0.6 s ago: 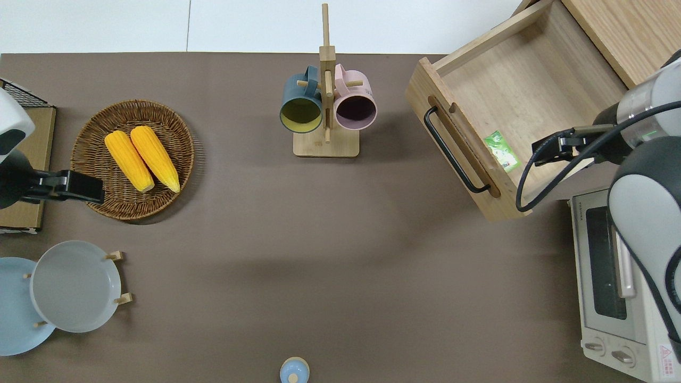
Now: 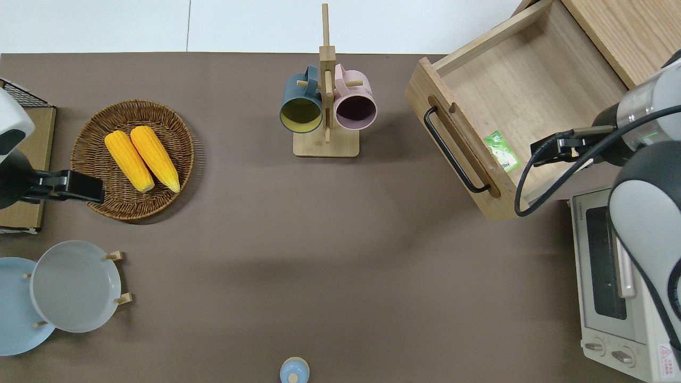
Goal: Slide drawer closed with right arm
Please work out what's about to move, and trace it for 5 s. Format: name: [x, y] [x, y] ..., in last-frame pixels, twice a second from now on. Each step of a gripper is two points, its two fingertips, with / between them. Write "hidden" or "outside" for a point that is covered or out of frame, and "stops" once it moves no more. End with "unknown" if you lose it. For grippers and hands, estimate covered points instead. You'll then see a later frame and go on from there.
wooden drawer with black handle: [529, 106] [529, 106] [529, 106] [529, 106] [529, 106] [529, 106] [529, 106] [529, 106] [529, 106] [547, 95] [574, 78]
right gripper: [543, 145]/[543, 157] [555, 147]/[555, 159] [568, 150]/[568, 161] [569, 163]/[569, 175] [516, 173]/[514, 185] [450, 177]/[446, 188] [427, 176]/[424, 185] [429, 170]/[429, 179] [445, 154]/[449, 162] [474, 133]/[478, 140] [503, 115]/[507, 122]

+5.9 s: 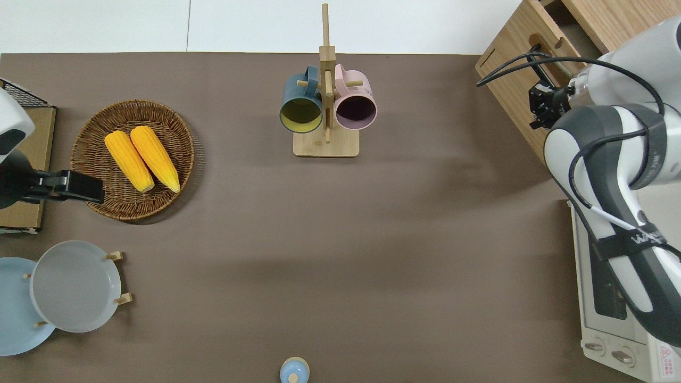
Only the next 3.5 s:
wooden drawer with black handle: [625, 46] [643, 35] [649, 31] stops
right gripper: [557, 85]/[561, 93] [573, 78]/[577, 85] [577, 76]/[581, 83] [552, 92]/[556, 100] [527, 108]/[531, 116] [515, 125]/[518, 134] [529, 142]/[532, 152] [541, 155]/[543, 166]

